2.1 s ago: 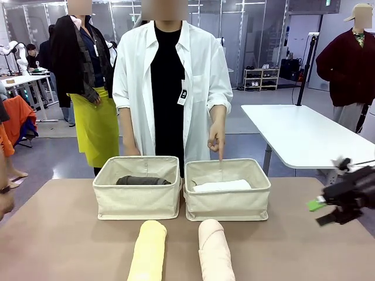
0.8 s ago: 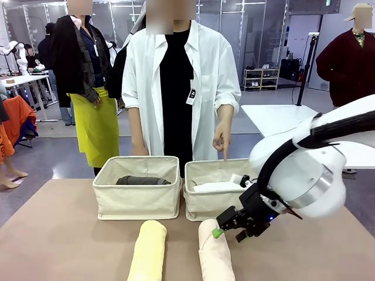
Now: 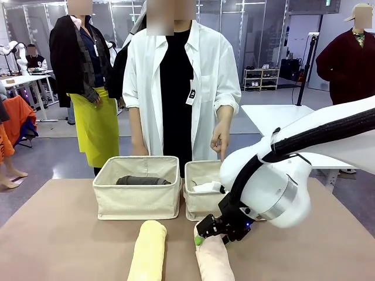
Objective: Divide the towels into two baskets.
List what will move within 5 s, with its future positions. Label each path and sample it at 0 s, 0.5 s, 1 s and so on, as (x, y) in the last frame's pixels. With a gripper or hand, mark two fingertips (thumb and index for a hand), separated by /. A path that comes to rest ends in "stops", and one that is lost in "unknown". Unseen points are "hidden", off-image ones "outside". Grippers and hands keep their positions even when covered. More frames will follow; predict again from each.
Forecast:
rolled pink towel: (214, 255) (213, 255) (217, 249) (241, 222) (254, 207) (255, 207) (246, 193) (239, 175) (233, 167) (229, 173) (226, 177)
hand on the right: (212, 147)/(222, 162) (212, 148)/(222, 163) (212, 148)/(222, 164) (212, 149)/(221, 164) (212, 151)/(221, 166) (211, 152)/(220, 167) (211, 152)/(220, 167) (209, 152)/(218, 166) (206, 151)/(215, 165) (206, 153)/(213, 166) outside
robot's right gripper: (219, 247)/(196, 243) (213, 251)/(202, 251) (216, 242)/(206, 244) (231, 211)/(224, 217) (235, 197)/(237, 207) (237, 200)/(239, 210) (230, 190)/(233, 199) (228, 167)/(232, 174) (221, 161)/(225, 167) (216, 171)/(220, 178) (213, 168)/(221, 182)

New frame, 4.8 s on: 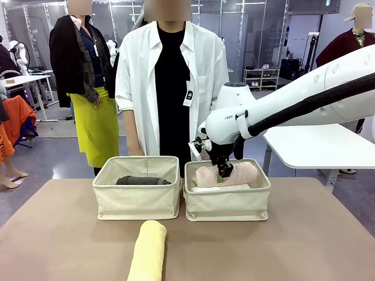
hand on the left: (144, 164)/(139, 172) (143, 164)/(138, 173) (142, 165)/(137, 173) (142, 165)/(137, 173) (142, 165)/(137, 173) (142, 165)/(137, 173) (142, 165)/(137, 173) (143, 165)/(138, 173) (144, 164)/(139, 172) (146, 159)/(141, 165) (149, 146)/(144, 149)
hand on the right: outside outside (205, 163)/(210, 172) (204, 163)/(209, 172) (204, 163)/(208, 172) (203, 163)/(208, 172) (204, 163)/(208, 172) (204, 163)/(209, 172) (206, 163)/(211, 172) (210, 163)/(215, 172) (219, 163)/(223, 172)
robot's right gripper: (214, 167)/(222, 181) (212, 165)/(220, 180) (215, 161)/(223, 177) (213, 161)/(221, 177) (213, 161)/(221, 177) (224, 149)/(230, 165) (255, 155)/(259, 166) (298, 187)/(302, 187) (366, 226)/(372, 215) outside outside

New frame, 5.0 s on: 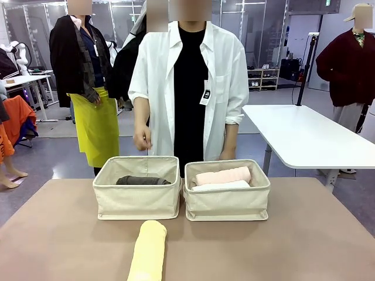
rolled yellow towel: (148, 258) (148, 258) (148, 258) (148, 258) (148, 258) (148, 258) (148, 258) (148, 258) (148, 258) (148, 258) (128, 245)
hand on the left: (149, 146)/(144, 149) (146, 148)/(140, 154) (144, 149)/(137, 159) (141, 150)/(134, 164) (139, 151)/(132, 165) (138, 152)/(131, 166) (136, 153)/(129, 166) (137, 152)/(130, 167) (139, 152)/(132, 167) stops
hand on the right: (219, 163)/(223, 172) (217, 163)/(222, 172) (216, 163)/(220, 172) (214, 163)/(219, 172) (212, 163)/(216, 172) (209, 163)/(214, 172) (207, 163)/(212, 172) (209, 163)/(213, 172) stops
robot's left gripper: outside outside outside/(3, 241) (41, 219)/(30, 236) (91, 220)/(69, 232) (135, 235)/(107, 244) (155, 237)/(126, 247) (161, 240)/(133, 249) (165, 255)/(140, 262) (161, 259)/(150, 262) (153, 242)/(142, 243)

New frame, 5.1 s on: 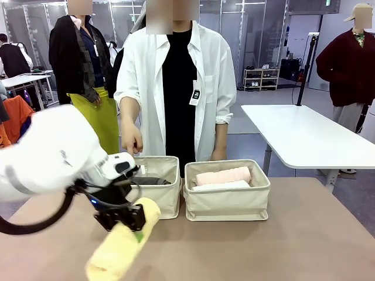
rolled yellow towel: (122, 242) (84, 231) (97, 216) (112, 191) (130, 170) (140, 166) (143, 171) hidden hidden hidden hidden
robot's left gripper: (145, 240)/(134, 240) (95, 244)/(93, 233) (109, 220)/(111, 208) (117, 205)/(120, 192) (130, 180)/(135, 171) (142, 171)/(145, 164) (144, 179)/(146, 171) (144, 183)/(148, 171) (141, 176)/(146, 160) (142, 180)/(147, 164) (142, 179)/(147, 163)

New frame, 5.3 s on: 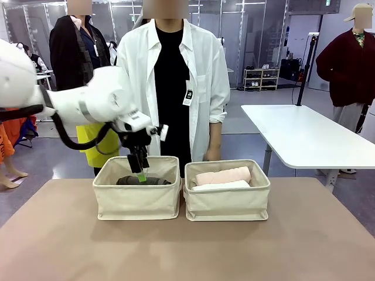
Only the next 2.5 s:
robot's left gripper: (143, 179)/(147, 166) (87, 160)/(95, 161) (20, 190)/(24, 201) (0, 209)/(7, 223) stops

